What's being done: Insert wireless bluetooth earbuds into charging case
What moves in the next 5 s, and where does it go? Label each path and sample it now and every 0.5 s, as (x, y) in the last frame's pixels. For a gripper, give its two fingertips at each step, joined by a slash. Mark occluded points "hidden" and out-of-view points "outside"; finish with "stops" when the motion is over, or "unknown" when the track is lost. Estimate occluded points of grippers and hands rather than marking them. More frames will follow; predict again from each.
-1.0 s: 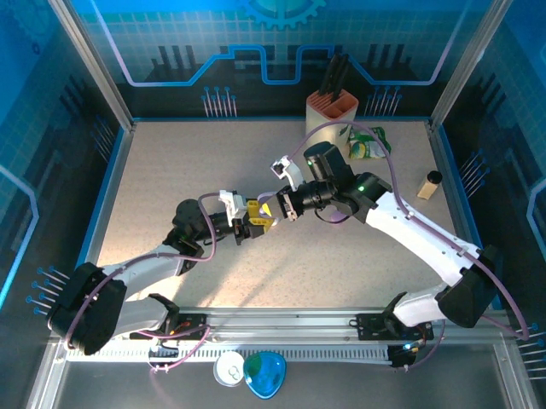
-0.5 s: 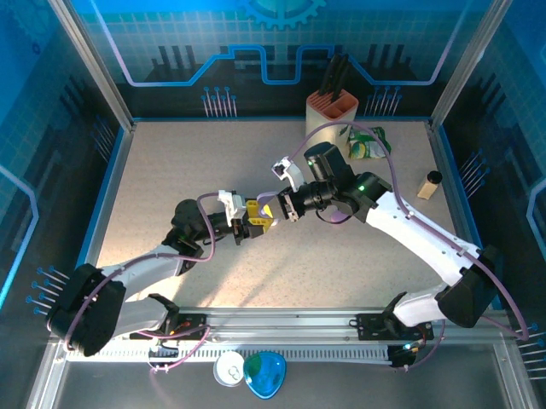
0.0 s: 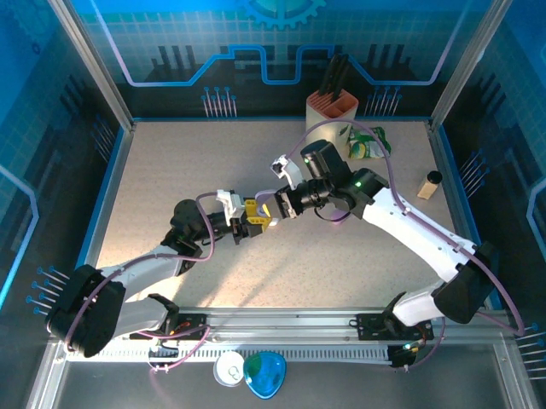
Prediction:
lavender earbud charging case: (267, 204) (266, 204) (268, 206) (269, 208) (268, 204) (267, 201) (294, 212) (312, 224) (315, 233) stops
robot's left gripper: (268, 206)/(271, 216) (268, 204)/(271, 214) (268, 206)/(271, 216) (268, 205)/(271, 215) (269, 200)/(272, 210) (268, 198)/(271, 208) (264, 196)/(274, 226) (274, 216)/(281, 246) (271, 212)/(280, 241) (212, 183)/(239, 198) (183, 195)/(211, 198)
robot's right gripper: (266, 205)/(272, 202) (264, 203)/(272, 198) (259, 183)/(266, 180) (266, 196)/(278, 190) (270, 203)/(281, 205) (272, 199)/(275, 200) (300, 202)/(304, 204) (317, 225)/(321, 228) (316, 229)/(331, 236) (343, 192)/(373, 193) (355, 196)/(384, 195)

